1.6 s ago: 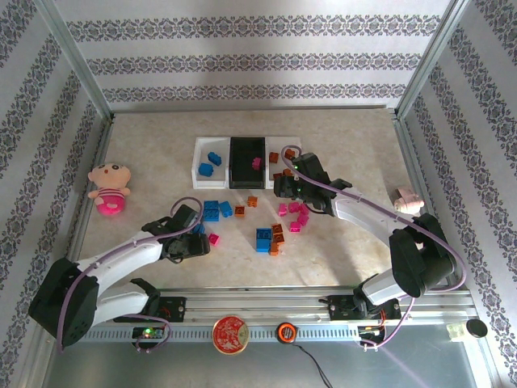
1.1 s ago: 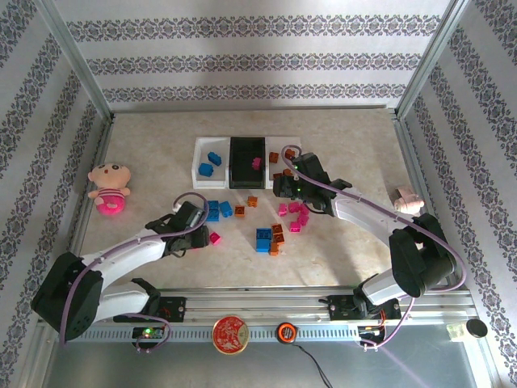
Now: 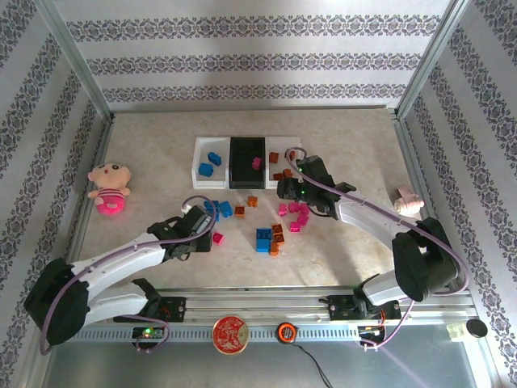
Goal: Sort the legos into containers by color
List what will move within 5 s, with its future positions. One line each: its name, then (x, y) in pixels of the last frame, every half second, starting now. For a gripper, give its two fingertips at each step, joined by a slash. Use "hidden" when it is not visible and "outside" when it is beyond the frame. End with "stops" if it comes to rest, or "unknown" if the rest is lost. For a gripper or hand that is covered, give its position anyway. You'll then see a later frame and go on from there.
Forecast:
pink lego brick: (295, 227) (295, 227) (295, 227) hidden hidden hidden hidden hidden (242, 167) stops
robot's left gripper: (198, 239)/(206, 239) (240, 176)/(248, 176) (249, 153)/(259, 153) (237, 150)/(263, 149) (215, 200)/(240, 200) (207, 205)/(232, 205) (200, 216)/(225, 215) (199, 221)/(223, 220) (199, 221)/(224, 220) (201, 225)/(225, 224) (201, 225)/(225, 223)
robot's right gripper: (281, 188)/(298, 190) (287, 196)/(303, 198) (291, 208)/(308, 209) (291, 224)/(309, 226) (288, 225)/(303, 227) (292, 224)/(299, 225) (255, 173)/(262, 172) (238, 159)/(253, 158) (263, 177)/(281, 176) (297, 212)/(315, 212) (295, 221)/(305, 220)

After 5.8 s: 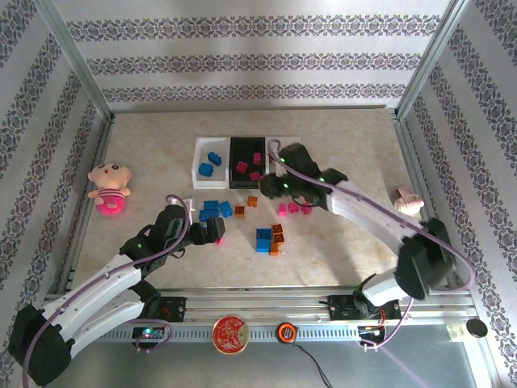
pink lego brick: (217, 238) (217, 238) (217, 238) hidden hidden hidden hidden hidden hidden (255, 161) (255, 161)
robot's left gripper: (198, 225)/(222, 224) (196, 227)/(222, 226) (201, 232)/(224, 233) (208, 235)/(230, 240) (213, 237)/(226, 241) (223, 225)/(231, 227) (241, 165)/(249, 165) (244, 154)/(257, 154) (236, 165)/(262, 165) (223, 207)/(247, 210) (216, 210)/(241, 212)
robot's right gripper: (263, 186)/(268, 186) (237, 160)/(248, 160) (245, 169)/(262, 168) (266, 194)/(283, 194) (273, 194)/(290, 194) (281, 196)/(298, 198) (285, 204)/(302, 206) (290, 209)/(307, 211) (296, 212)/(314, 215) (299, 208)/(313, 210) (303, 211)/(318, 211)

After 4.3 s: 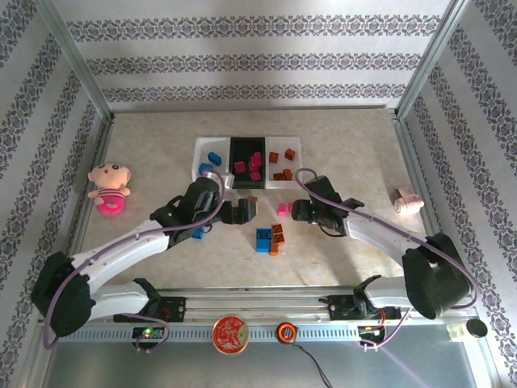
robot's left gripper: (230, 203)/(254, 206) (218, 208)/(242, 210) (214, 211)/(240, 213) (209, 213)/(235, 215) (201, 214)/(228, 215) (198, 219)/(224, 221) (188, 229)/(212, 227) (192, 236)/(209, 235) (197, 230)/(205, 230) (208, 175)/(216, 173) (205, 156)/(221, 152)
robot's right gripper: (297, 211)/(314, 213) (301, 208)/(316, 209) (300, 206)/(311, 205) (300, 208)/(309, 208) (284, 193)/(289, 192) (241, 161)/(246, 161) (237, 164)/(253, 162) (246, 178)/(261, 177) (251, 187)/(266, 185) (265, 197)/(280, 197) (270, 200)/(286, 199)

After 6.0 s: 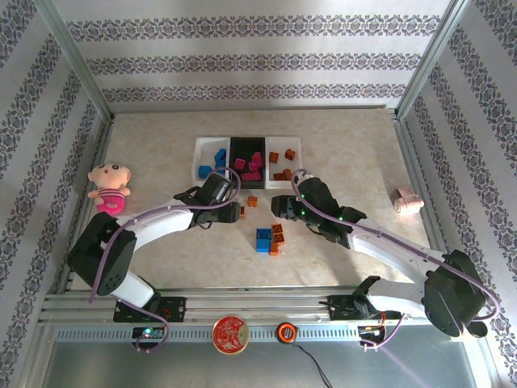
long blue lego brick: hidden hidden hidden (208, 221) (208, 221) hidden hidden hidden hidden (206, 157) (206, 157)
robot's left gripper: (219, 211)/(235, 212) (218, 206)/(232, 207) (219, 207)/(227, 207) (209, 172)/(217, 171) (198, 174)/(223, 170) (196, 224)/(223, 224) (200, 222)/(217, 222) (203, 163)/(219, 160) (201, 155)/(224, 150) (200, 209)/(226, 208) (200, 206)/(218, 205)

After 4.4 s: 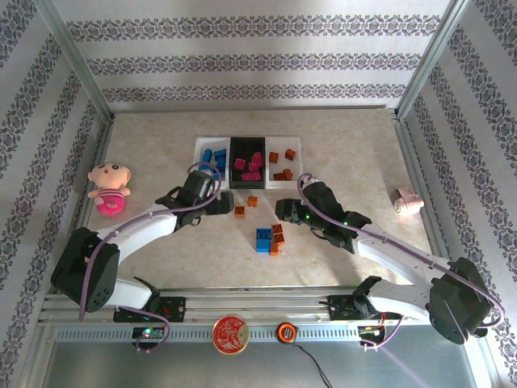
robot's left gripper: (201, 202)/(228, 200) (200, 206)/(220, 206) (204, 190)/(217, 189) (203, 155)/(221, 150) (208, 168)/(234, 164) (196, 208)/(220, 204) (195, 212)/(220, 208) (196, 213)/(221, 210) (198, 217)/(222, 214) (224, 212)/(247, 214) (230, 213)/(250, 215)
robot's right gripper: (279, 206)/(295, 206) (279, 205)/(296, 205) (278, 206)/(295, 206) (275, 212)/(291, 211) (273, 217)/(290, 217) (277, 213)/(290, 215) (273, 209)/(278, 209) (238, 166)/(243, 166) (236, 157)/(252, 158) (273, 177)/(291, 178) (288, 191)/(305, 193)

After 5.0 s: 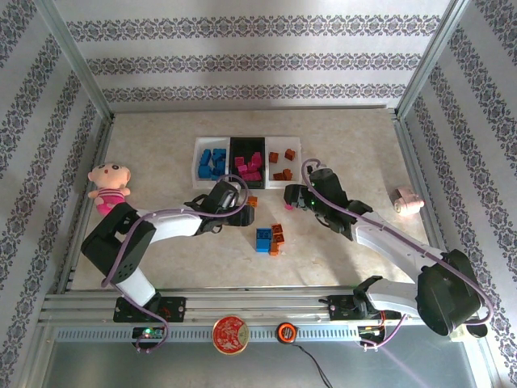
robot's left gripper: (230, 213)/(250, 215) (230, 212)/(246, 213) (232, 212)/(240, 213) (266, 162)/(273, 163) (282, 154)/(296, 155) (260, 157)/(285, 158) (210, 207)/(235, 208) (197, 210)/(223, 211) (192, 216)/(218, 216) (193, 218)/(219, 220) (221, 218)/(244, 223)
robot's right gripper: (288, 191)/(305, 193) (288, 191)/(304, 193) (293, 194)/(310, 197) (306, 203)/(322, 207) (304, 204)/(321, 209) (286, 203)/(303, 206) (284, 202)/(299, 206) (285, 200)/(290, 201) (246, 165)/(250, 165) (236, 153)/(251, 154) (263, 179)/(280, 179)

